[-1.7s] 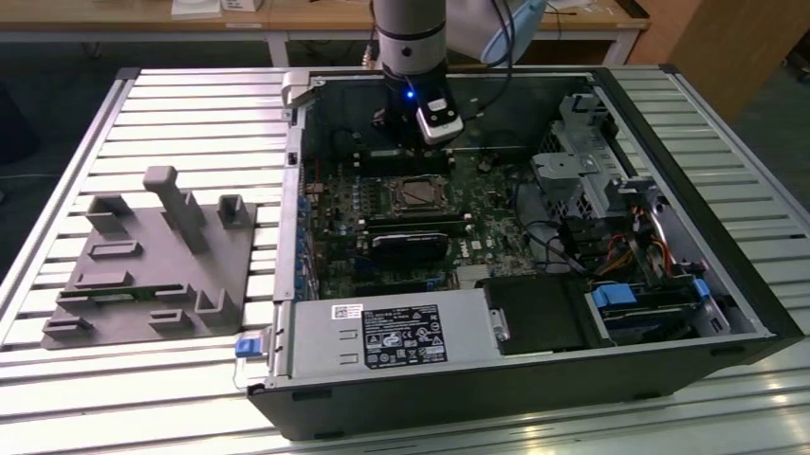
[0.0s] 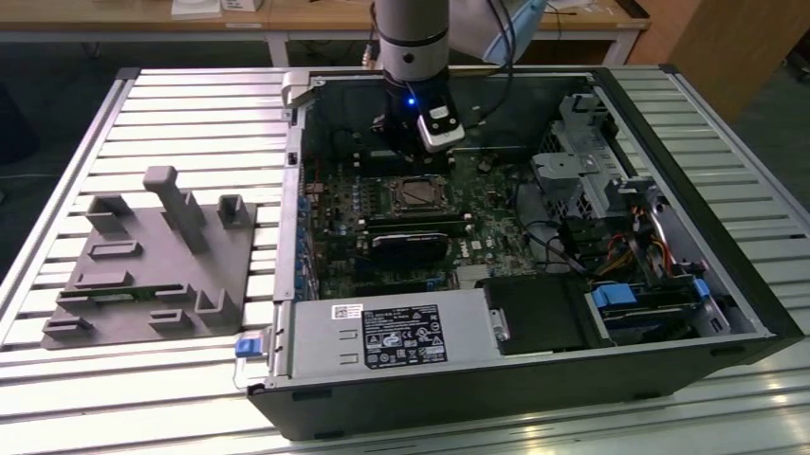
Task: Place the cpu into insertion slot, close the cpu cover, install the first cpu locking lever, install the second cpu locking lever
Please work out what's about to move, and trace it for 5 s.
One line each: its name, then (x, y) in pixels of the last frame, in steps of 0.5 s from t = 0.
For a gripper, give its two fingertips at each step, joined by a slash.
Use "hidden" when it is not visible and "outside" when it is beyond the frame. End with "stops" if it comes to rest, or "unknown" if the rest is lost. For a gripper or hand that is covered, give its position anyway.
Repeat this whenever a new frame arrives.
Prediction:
gripper: (421, 179)/(420, 179) (420, 182)/(420, 182) (420, 186)/(420, 186) (420, 191)/(420, 191) (420, 196)/(420, 196) (420, 199)/(420, 199) (420, 199)/(420, 199) (421, 198)/(420, 198) (421, 195)/(420, 195) stops

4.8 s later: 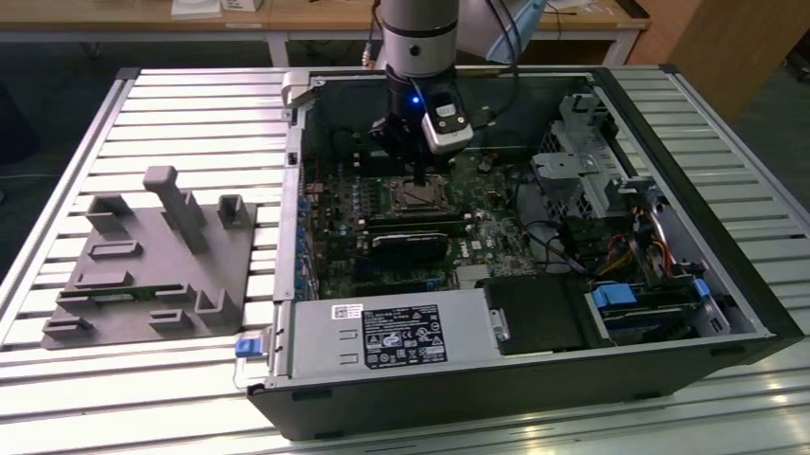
gripper: (421, 190)/(421, 190) (422, 188)/(421, 188) (422, 188)/(421, 188) (423, 195)/(423, 195) (424, 200)/(424, 200) (425, 204)/(424, 204) stops

